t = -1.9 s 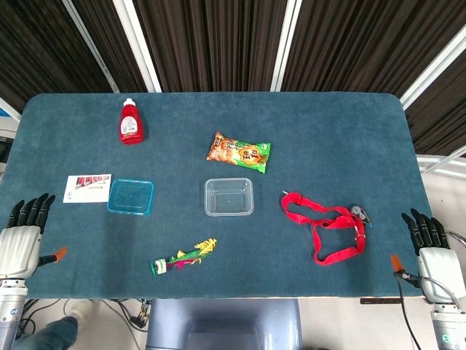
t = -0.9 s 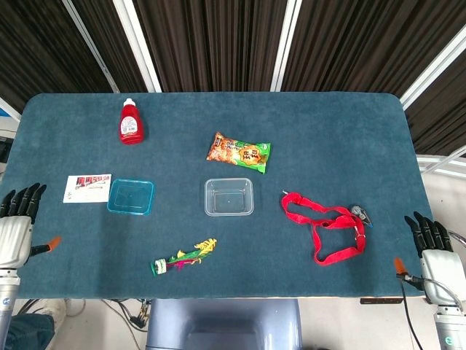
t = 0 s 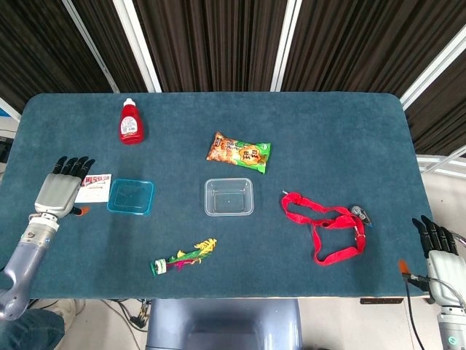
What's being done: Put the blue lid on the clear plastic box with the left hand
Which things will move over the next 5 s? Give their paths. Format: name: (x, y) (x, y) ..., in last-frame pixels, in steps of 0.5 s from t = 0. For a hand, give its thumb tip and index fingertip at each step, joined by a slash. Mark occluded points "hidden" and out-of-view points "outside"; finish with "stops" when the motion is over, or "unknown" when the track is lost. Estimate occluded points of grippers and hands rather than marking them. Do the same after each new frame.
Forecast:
blue plastic lid: (131, 197) (131, 197) (131, 197) (131, 197) (131, 197) (131, 197) (131, 197) (130, 196) (130, 194) (140, 190) (166, 181)
left robot hand: (89, 209)/(95, 160) (107, 212)/(119, 167) (114, 217)/(129, 173) (122, 217)/(137, 175) (124, 216)/(141, 175) (125, 216)/(143, 174) (126, 216)/(144, 175) (125, 215)/(142, 174) (125, 214)/(141, 172) (133, 211)/(150, 166) (159, 203)/(176, 156)

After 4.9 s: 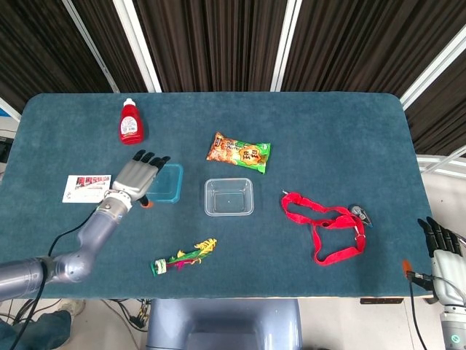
blue plastic lid: (159, 182) (194, 176) (215, 185) (223, 192) (224, 193) (225, 194) stops
left robot hand: (152, 204)/(170, 157) (188, 199)/(202, 149) (210, 206)/(223, 159) (219, 212)/(233, 167) (221, 212)/(234, 167) (222, 211)/(235, 169) stops

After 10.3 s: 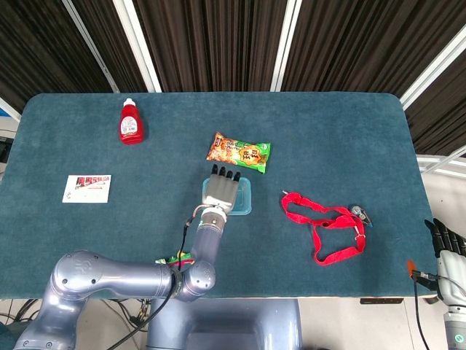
left robot hand: (224, 211)/(240, 173) (223, 212)/(243, 173) (221, 211)/(245, 173) (218, 208)/(235, 182) (212, 210)/(221, 197) (212, 214)/(218, 205) (213, 216)/(218, 211) (214, 216)/(218, 211) (218, 210)/(221, 204) (227, 201)/(230, 196) (239, 196)/(242, 192)

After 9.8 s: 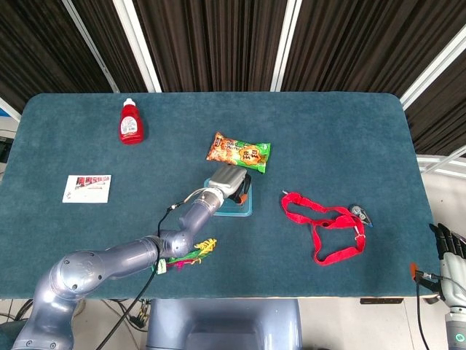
left robot hand: (247, 195)/(245, 192) (246, 195)/(244, 192) (245, 190)/(242, 188) (238, 207)/(237, 204) (236, 216)/(236, 214) (250, 221)/(249, 218) (249, 220)/(248, 217) (246, 221)/(245, 219) (244, 221)/(244, 218) (243, 219)/(242, 217) (241, 218)/(241, 217)

